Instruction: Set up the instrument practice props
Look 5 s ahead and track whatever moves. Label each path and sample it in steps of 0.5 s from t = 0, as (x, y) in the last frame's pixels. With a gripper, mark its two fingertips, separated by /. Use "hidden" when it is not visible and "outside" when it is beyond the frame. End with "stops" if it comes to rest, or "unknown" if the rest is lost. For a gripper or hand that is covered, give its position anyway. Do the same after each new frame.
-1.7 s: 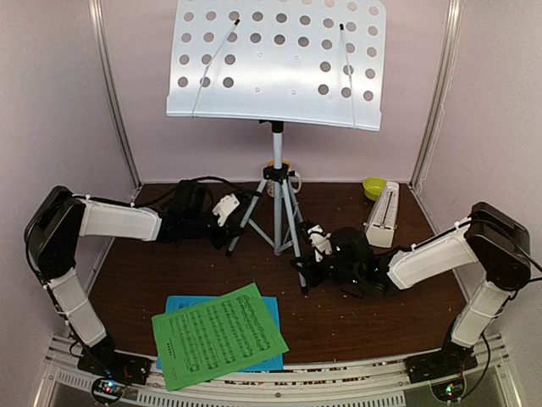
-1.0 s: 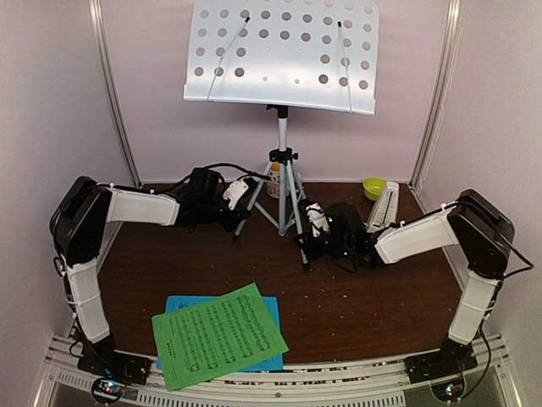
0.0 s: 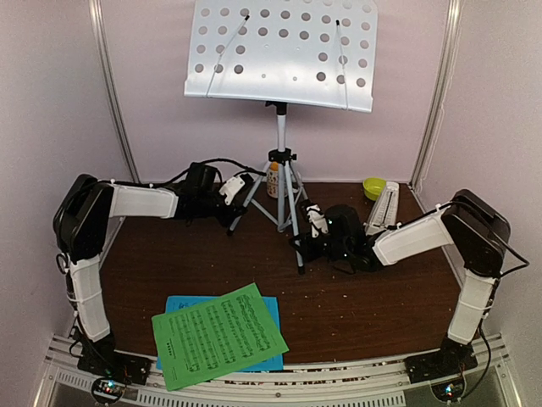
green sheet music: (218, 336) (218, 336) (218, 336) (218, 336) (218, 336) (217, 337) (219, 334) (241, 314) (263, 294) (271, 284) (273, 271)
blue sheet music: (221, 332) (221, 332) (221, 332) (221, 332) (221, 332) (221, 332) (222, 331) (227, 324) (233, 318) stops
left gripper: (246, 210)/(243, 207) (243, 220)/(238, 216) (239, 227)/(235, 224) (231, 248)/(226, 245) (228, 249)/(224, 245) (232, 245)/(227, 242) (224, 240)/(219, 236) (224, 240)/(213, 232) (223, 239)/(207, 227) (221, 259)/(213, 251) (222, 250)/(216, 244)
right gripper: (290, 242)/(296, 237) (294, 254)/(299, 246) (277, 264)/(284, 256) (251, 280)/(257, 270) (246, 296)/(251, 283) (245, 291)/(250, 281) (251, 286)/(255, 283) (277, 272)/(281, 269) (303, 258)/(307, 254) (317, 252)/(320, 250) (319, 253)/(329, 244)

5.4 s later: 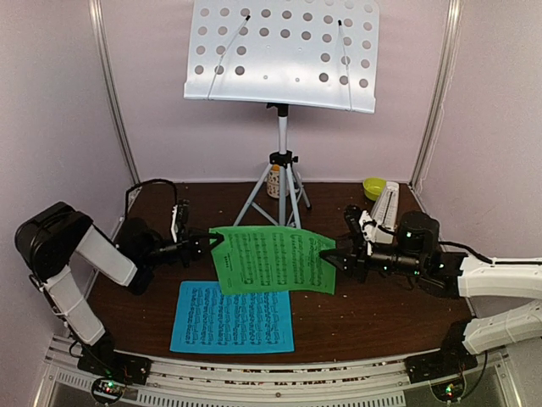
green sheet music: (274, 259) (273, 238) (266, 235) (269, 253) (266, 242) (267, 234) (278, 157) (316, 79) (310, 52) (308, 42) (305, 42)
left gripper: (224, 238)/(219, 235) (243, 214)/(239, 210) (244, 210)/(239, 205) (239, 208)/(234, 203) (239, 205)/(234, 200) (241, 208)/(233, 180) (207, 134)/(192, 108) (205, 67)/(184, 54) (222, 52)/(199, 41) (232, 48)/(212, 36) (235, 50)/(221, 41)
right gripper: (319, 254)/(336, 238) (324, 223)/(335, 217) (308, 234)/(327, 228) (287, 237)/(295, 227) (278, 232)/(283, 227) (272, 224)/(277, 220) (304, 147)/(308, 143) (345, 46)/(349, 43) (344, 20)/(348, 18) stops

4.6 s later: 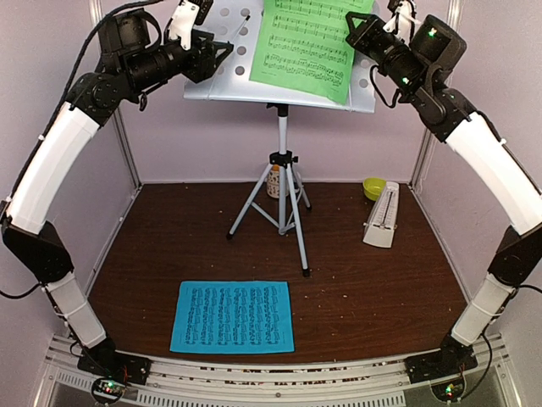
green sheet music: (308, 41) (304, 42) (303, 41) (298, 42) (283, 43) (269, 44) (256, 44) (245, 44) stops
left gripper: (234, 47)/(214, 35) (235, 51)/(223, 43) (236, 49)/(230, 45) (235, 47)/(231, 45) (235, 47)/(230, 45) (234, 47)/(230, 46) (234, 47)/(230, 46) (234, 48)/(226, 44) (234, 50)/(207, 38) (216, 102)/(182, 93) (216, 195)/(189, 192)
right gripper: (346, 15)/(351, 14) (342, 19)/(346, 18) (342, 22)/(346, 20) (337, 23)/(341, 21) (316, 21)/(320, 19) (297, 19)/(302, 18) (283, 17)/(287, 16) (271, 17)/(279, 16) (272, 21)/(297, 23) (295, 25)/(323, 28) (317, 47)/(331, 58)

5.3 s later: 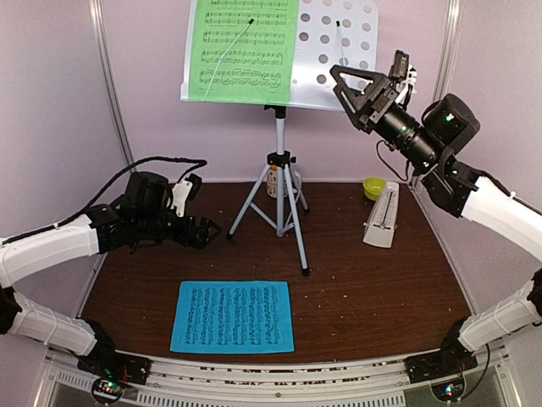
blue sheet music: (233, 317) (233, 317) (233, 317) (232, 318) (228, 320) (227, 320) (227, 320) (232, 316) (244, 304) (261, 275) (266, 262)
left gripper: (221, 229)/(196, 220) (214, 251)/(202, 241) (219, 255)/(207, 244) (219, 256)/(207, 244) (219, 253)/(207, 242) (216, 253)/(203, 241) (213, 252)/(198, 241) (211, 250)/(195, 240) (209, 247)/(193, 237) (207, 246)/(194, 236) (215, 251)/(202, 237)
right gripper: (331, 69)/(335, 88) (298, 224)/(305, 221) (285, 271)/(292, 263) (277, 281)/(282, 274) (276, 286)/(280, 281) (273, 288)/(278, 282) (271, 290)/(277, 283) (273, 283)/(278, 278) (285, 271)/(288, 268) (308, 260)/(312, 257) (320, 255)/(324, 251)

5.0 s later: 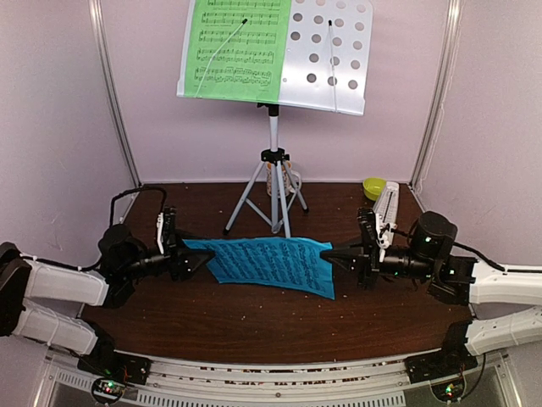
blue sheet music: (267, 264) (257, 233) (251, 254) (254, 268) (265, 271) (293, 211) (306, 160) (312, 115) (308, 63) (278, 36) (264, 60)
left gripper: (215, 254)/(202, 238) (209, 216)/(206, 213) (225, 237)/(222, 233) (235, 248)/(231, 244) (236, 245)/(230, 219) (222, 214)/(207, 178) (239, 179)/(229, 146) (257, 137)/(245, 117) (266, 64)/(261, 61) (242, 23)/(239, 21) (230, 34)/(227, 32)
right gripper: (320, 254)/(324, 252) (322, 258)/(339, 229) (311, 237)/(332, 203) (279, 261)/(291, 240) (270, 257)/(275, 251) (314, 195)/(319, 192) (345, 146)/(349, 144) (360, 103)/(364, 100) (354, 44)/(359, 41) (345, 19)/(350, 16) (338, 29)/(343, 26)

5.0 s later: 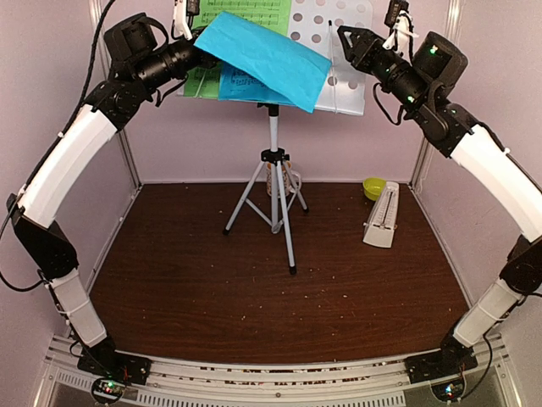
white perforated music stand: (274, 111) (273, 111) (267, 116) (263, 118) stops
green sheet music: (238, 42) (238, 42) (234, 43) (228, 46) stops
blue sheet music: (263, 63) (263, 63) (262, 58) (264, 58) (262, 59) (251, 57) (248, 52) (248, 47) stops
left gripper: (229, 36)/(226, 33) (229, 36)/(227, 33) (237, 34)/(235, 31) (241, 33)/(237, 30) (236, 34)/(233, 32) (224, 30)/(221, 27) (218, 32)/(214, 30) (213, 38)/(210, 35) stops
right gripper: (338, 30)/(342, 27) (337, 85)/(342, 83) (301, 78)/(309, 75) (317, 79)/(335, 75) (325, 74)/(344, 69) (289, 66)/(306, 60) (283, 51)/(304, 46) (290, 33)/(318, 30) (318, 27)/(343, 27) (305, 46)/(327, 44) (299, 56)/(312, 54)

